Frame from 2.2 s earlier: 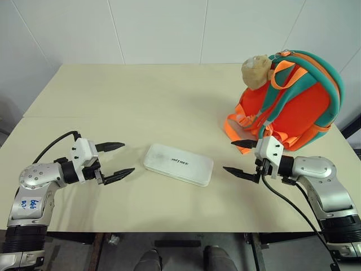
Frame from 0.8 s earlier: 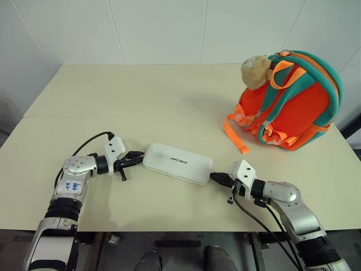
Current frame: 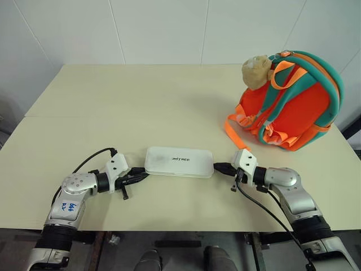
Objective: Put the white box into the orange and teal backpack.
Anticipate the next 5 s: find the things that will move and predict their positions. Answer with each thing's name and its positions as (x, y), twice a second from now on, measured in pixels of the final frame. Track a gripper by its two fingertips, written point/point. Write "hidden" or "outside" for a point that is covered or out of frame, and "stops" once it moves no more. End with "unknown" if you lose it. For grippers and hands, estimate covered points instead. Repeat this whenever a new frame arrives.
white box: (179, 162) (180, 162) (180, 163) (180, 163) (176, 163) (174, 163) (174, 159) (172, 156) (167, 155) (151, 147) (141, 131)
orange and teal backpack: (291, 102) (291, 102) (291, 102) (291, 102) (291, 102) (291, 102) (291, 102) (291, 102) (286, 100) (259, 108) (228, 122)
tan plush zipper charm: (256, 72) (256, 72) (256, 72) (256, 72) (256, 72) (256, 72) (256, 72) (256, 71) (250, 68) (222, 84) (192, 115)
left gripper: (147, 169)/(149, 174) (145, 165)/(150, 166) (142, 159)/(149, 155) (142, 157)/(150, 150) (148, 159)/(156, 153) (155, 162)/(162, 157) (157, 161)/(163, 157) (156, 159)/(162, 155) (151, 159)/(156, 155) (138, 154)/(142, 148) (128, 140)/(131, 135)
right gripper: (213, 164)/(213, 167) (214, 160)/(212, 169) (214, 157)/(211, 174) (215, 156)/(210, 179) (210, 157)/(205, 180) (206, 157)/(200, 179) (242, 136)/(228, 155) (282, 106)/(258, 118) (254, 98)/(239, 98) (227, 119)/(222, 115) (211, 149)/(207, 146)

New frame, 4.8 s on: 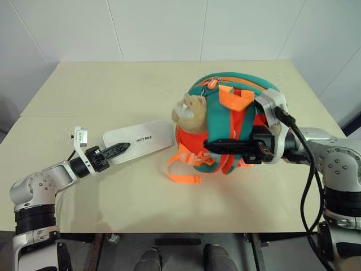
white box: (139, 141) (143, 115) (146, 90) (151, 86) (159, 91) (155, 116) (206, 116) hidden hidden hidden hidden
orange and teal backpack: (227, 121) (230, 123) (233, 125) (233, 130) (233, 131) (233, 128) (232, 129) (229, 129) (229, 128) (228, 127) (227, 125)
tan plush zipper charm: (190, 113) (195, 118) (201, 122) (205, 132) (207, 136) (206, 132) (210, 140) (207, 137) (201, 133) (196, 127) (191, 117)
left gripper: (127, 148)/(130, 143) (129, 128)/(132, 122) (130, 107)/(133, 101) (133, 105)/(136, 99) (136, 110)/(141, 104) (139, 113)/(142, 125) (195, 112)/(194, 126) (204, 105)/(198, 133) (177, 99)/(173, 130) (179, 106)/(175, 135) (182, 99)/(182, 122)
right gripper: (208, 148)/(204, 145) (215, 150)/(211, 147) (222, 152)/(219, 150) (228, 158)/(225, 156) (230, 159)/(227, 158) (229, 157)/(226, 155) (226, 155)/(222, 154) (221, 155)/(218, 153) (219, 154)/(216, 152) (218, 153)/(214, 151) (216, 152)/(212, 151)

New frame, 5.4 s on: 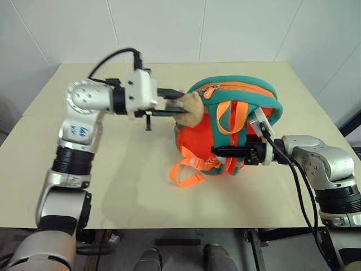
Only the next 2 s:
tan plush zipper charm: (186, 109) (151, 121) (160, 133) (158, 142) (159, 143)
left gripper: (185, 94)/(188, 111) (146, 109)/(150, 122) (156, 124)/(161, 134) (153, 131)/(159, 145) (138, 138)/(146, 161)
right gripper: (214, 152)/(211, 150) (213, 155)/(209, 153) (213, 155)/(209, 153) (222, 139)/(212, 139) (256, 135)/(244, 153)

